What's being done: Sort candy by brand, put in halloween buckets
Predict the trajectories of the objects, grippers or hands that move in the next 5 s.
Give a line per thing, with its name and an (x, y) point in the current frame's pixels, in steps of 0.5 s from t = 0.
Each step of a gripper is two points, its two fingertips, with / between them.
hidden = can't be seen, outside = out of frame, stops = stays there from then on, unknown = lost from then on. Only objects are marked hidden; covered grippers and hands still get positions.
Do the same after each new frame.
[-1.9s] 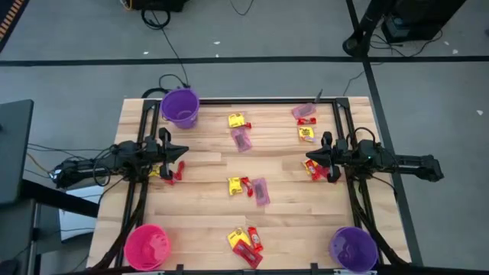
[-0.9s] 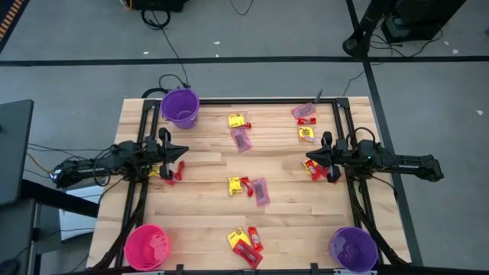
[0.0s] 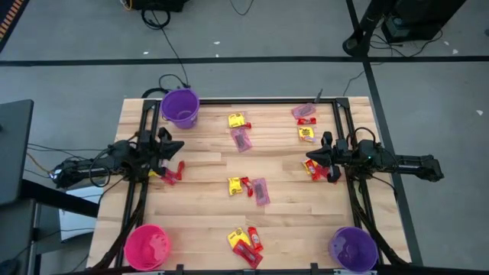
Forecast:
yellow candy packet: (159, 170) (159, 170) (159, 170) (159, 170) (159, 170) (159, 170) (159, 170) (159, 170) (158, 170) (165, 166) (178, 159)
robot's left gripper: (184, 144)/(184, 145) (182, 138)/(182, 138) (180, 132)/(180, 132) (185, 135)/(185, 136) (190, 123)/(191, 124) (197, 137)/(201, 141) (168, 153)/(174, 157) (164, 159)/(169, 163) (159, 165)/(164, 168) (163, 166)/(164, 167) (188, 157)/(188, 157)
robot's right gripper: (306, 154)/(306, 153) (318, 128)/(318, 127) (335, 110)/(334, 111) (326, 111)/(326, 111) (307, 113)/(307, 112) (300, 114)/(302, 112) (290, 124)/(292, 122) (288, 125)/(291, 123) (289, 122)/(291, 120) stops

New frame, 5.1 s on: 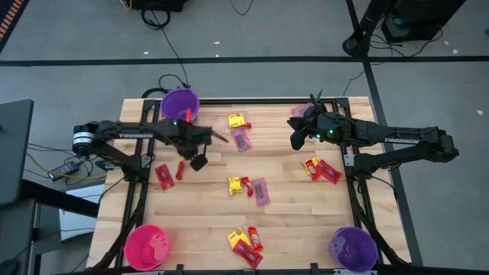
yellow candy packet: (181, 157) (182, 126) (176, 115) (174, 107) (180, 112) (184, 117) stops
robot's left gripper: (192, 153)/(192, 153) (192, 120)/(192, 120) (184, 109)/(184, 109) (181, 101)/(181, 101) (184, 103)/(187, 104) (185, 98)/(191, 101) (218, 106)/(222, 111) (229, 123)/(233, 128) (230, 124)/(234, 129) (229, 124)/(230, 124) (225, 122)/(225, 122)
robot's right gripper: (287, 121)/(290, 119) (285, 127)/(287, 124) (280, 127)/(282, 125) (272, 128)/(274, 126) (275, 135)/(278, 133) (277, 137)/(279, 135) (281, 136)/(283, 134) (289, 138)/(291, 136) (289, 136)/(291, 135) (286, 132)/(287, 131) (284, 128)/(286, 127)

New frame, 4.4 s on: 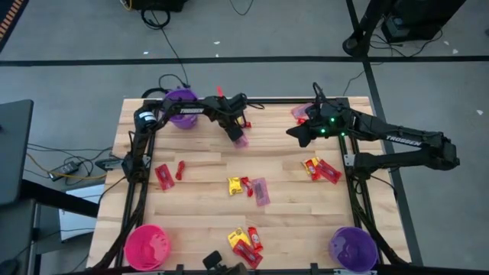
yellow candy packet: (238, 120) (235, 117) (229, 108) (211, 98) (194, 100) hidden (185, 117) stops
robot's left gripper: (229, 123)/(231, 126) (225, 123)/(225, 123) (226, 114)/(226, 114) (201, 102)/(201, 102) (185, 104)/(185, 104) (181, 116)/(181, 116) (185, 106)/(188, 107) (210, 107)/(212, 109) (213, 102)/(215, 104) (214, 97)/(216, 100) (219, 100)/(220, 103)
robot's right gripper: (286, 132)/(288, 131) (284, 128)/(286, 127) (283, 129)/(284, 128) (278, 132)/(280, 131) (279, 123)/(281, 122) (280, 122)/(283, 122) (297, 130)/(303, 129) (300, 136)/(305, 132) (302, 140)/(306, 137) (302, 137)/(305, 134) (293, 138)/(293, 138)

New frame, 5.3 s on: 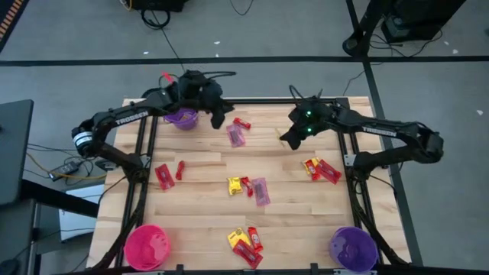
yellow candy packet: (280, 137) (266, 143) (257, 143) (238, 132) (200, 111) (178, 99) (182, 114) stops
flat red candy packet: (329, 171) (329, 171) (329, 171) (329, 171) (329, 171) (329, 171) (329, 171) (329, 171) (329, 171) (330, 175) (332, 183)
robot's left gripper: (234, 106)/(235, 109) (254, 121)/(253, 132) (259, 133)/(256, 145) (254, 131)/(254, 131) (209, 102)/(209, 102) (186, 94)/(186, 94) (177, 95)/(183, 98) (203, 98)/(208, 103) (225, 104)/(228, 110) (230, 107)/(233, 113) (234, 111)/(236, 117)
robot's right gripper: (280, 139)/(280, 139) (270, 149)/(270, 149) (261, 145)/(261, 145) (259, 137)/(259, 137) (278, 146)/(283, 143) (282, 156)/(287, 152) (291, 161)/(296, 156) (300, 166)/(305, 162) (299, 165)/(303, 160) (310, 167)/(314, 162) (297, 162)/(297, 161)

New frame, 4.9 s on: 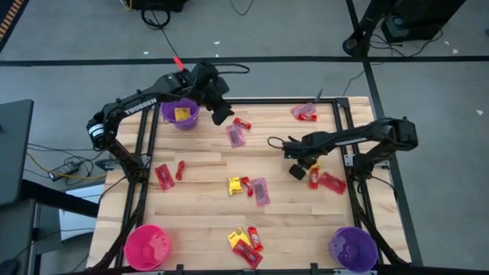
yellow candy packet: (312, 166) (276, 148) (277, 126) (272, 124) (267, 121) (252, 114) (195, 89) hidden (183, 114) stops
robot's left gripper: (231, 108)/(234, 114) (257, 124)/(258, 131) (272, 123)/(275, 130) (273, 121)/(276, 129) (274, 121)/(276, 126) (250, 119)/(250, 119) (191, 99)/(192, 100) (178, 105)/(178, 106) (174, 109)/(180, 112) (184, 109)/(190, 112) (192, 121)/(197, 125)
robot's right gripper: (304, 163)/(305, 163) (272, 140)/(272, 139) (278, 119)/(278, 119) (280, 111)/(280, 111) (275, 113)/(275, 113) (271, 130)/(274, 128) (273, 148)/(275, 146) (265, 171)/(266, 169) (256, 177)/(257, 174) (237, 183)/(237, 176) (237, 185)/(237, 180)

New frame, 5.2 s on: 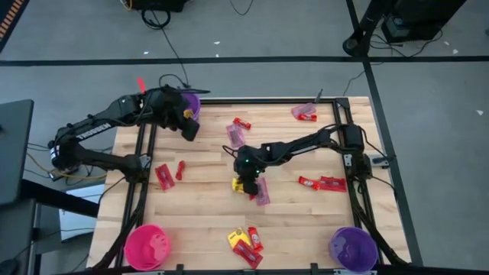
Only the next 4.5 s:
yellow candy packet: (238, 185) (233, 151) (233, 134) (235, 131) (222, 112) (202, 101) hidden hidden (184, 115) (184, 115)
robot's left gripper: (194, 123)/(200, 127) (219, 136)/(224, 140) (229, 140)/(233, 142) (234, 138)/(234, 138) (218, 119)/(218, 119) (189, 108)/(189, 108) (179, 109)/(185, 110) (190, 114)/(195, 118) (205, 138)/(208, 142) (226, 172)/(228, 177)
robot's right gripper: (238, 183)/(238, 182) (235, 147)/(235, 147) (236, 131)/(236, 131) (236, 130)/(237, 130) (235, 132)/(237, 127) (238, 130)/(243, 123) (236, 136)/(240, 130) (231, 162)/(235, 157) (236, 202)/(237, 195) (248, 227)/(248, 220)

